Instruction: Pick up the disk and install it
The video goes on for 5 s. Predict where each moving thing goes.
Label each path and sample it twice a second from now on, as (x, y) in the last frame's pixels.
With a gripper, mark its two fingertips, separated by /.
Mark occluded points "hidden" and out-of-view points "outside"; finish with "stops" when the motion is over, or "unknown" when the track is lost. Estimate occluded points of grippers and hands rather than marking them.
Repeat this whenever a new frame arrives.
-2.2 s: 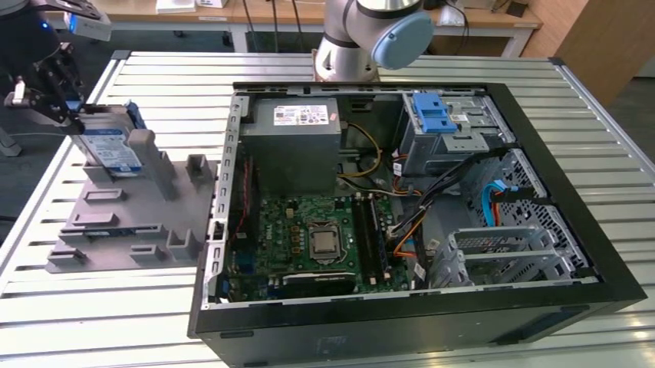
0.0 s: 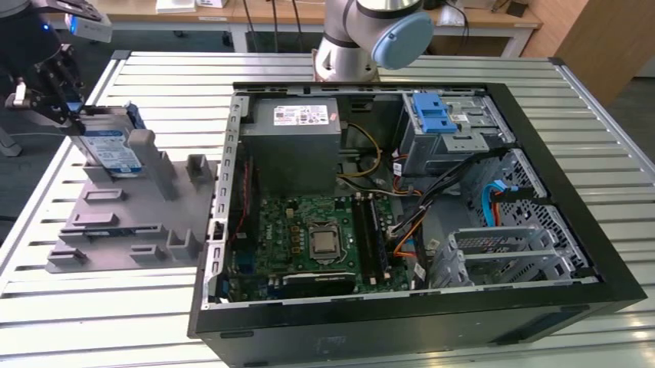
hard disk in blue caddy: (112, 140) (112, 140) (111, 140) (111, 138) (109, 136) (108, 134) (106, 131) (105, 129) stops
gripper: (84, 123)/(77, 136) (84, 123)/(78, 136) (84, 123)/(78, 136) (83, 121)/(76, 134) (82, 119)/(75, 132) (80, 116)/(73, 129) (77, 113)/(70, 126) (76, 111)/(69, 123) stops

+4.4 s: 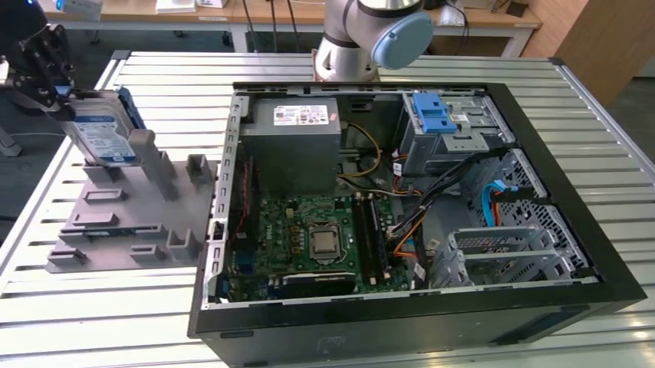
hard disk in blue caddy: (102, 127) (102, 125) (100, 124) (98, 121) (96, 119) (94, 116) (93, 114) (92, 113) stops
gripper: (74, 108)/(67, 121) (73, 107)/(66, 120) (72, 104)/(64, 117) (69, 101)/(62, 114) (67, 98)/(60, 111) (66, 96)/(58, 109) (65, 94)/(57, 106) (63, 92)/(55, 104) (62, 90)/(54, 102) stops

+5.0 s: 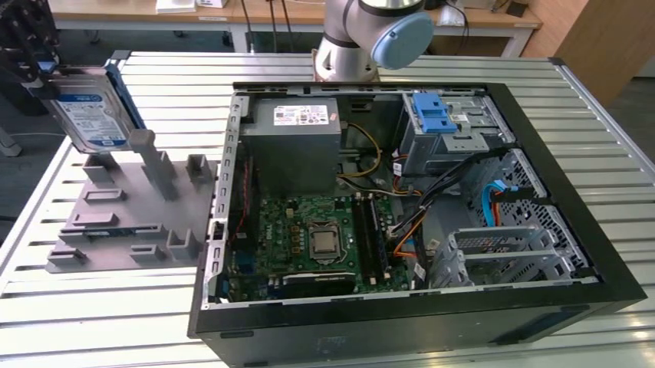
gripper: (60, 87)/(52, 100) (59, 85)/(51, 98) (58, 84)/(50, 97) (58, 83)/(49, 96) (57, 83)/(49, 96) (57, 82)/(48, 95) (56, 82)/(48, 94) (56, 80)/(47, 93) (54, 78)/(45, 91) stops

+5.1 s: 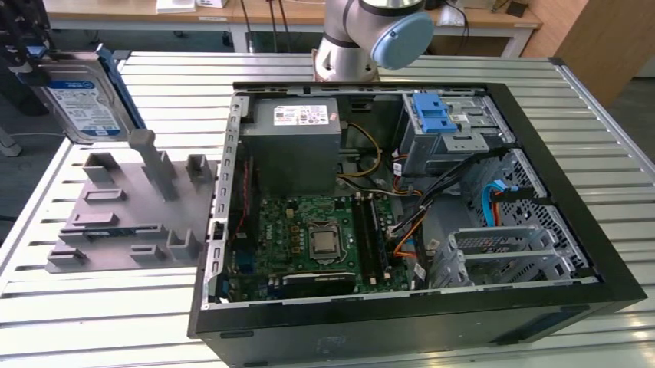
hard disk in blue caddy: (82, 97) (81, 96) (81, 95) (80, 93) (79, 92) (78, 92) (77, 90) (76, 88) (75, 86) stops
gripper: (51, 74)/(42, 86) (50, 72)/(41, 84) (49, 70)/(40, 83) (48, 69)/(39, 82) (48, 69)/(39, 82) (47, 67)/(38, 80) (46, 65)/(36, 78) (44, 63)/(35, 76) (43, 61)/(33, 74) (41, 59)/(32, 72) (40, 57)/(30, 70)

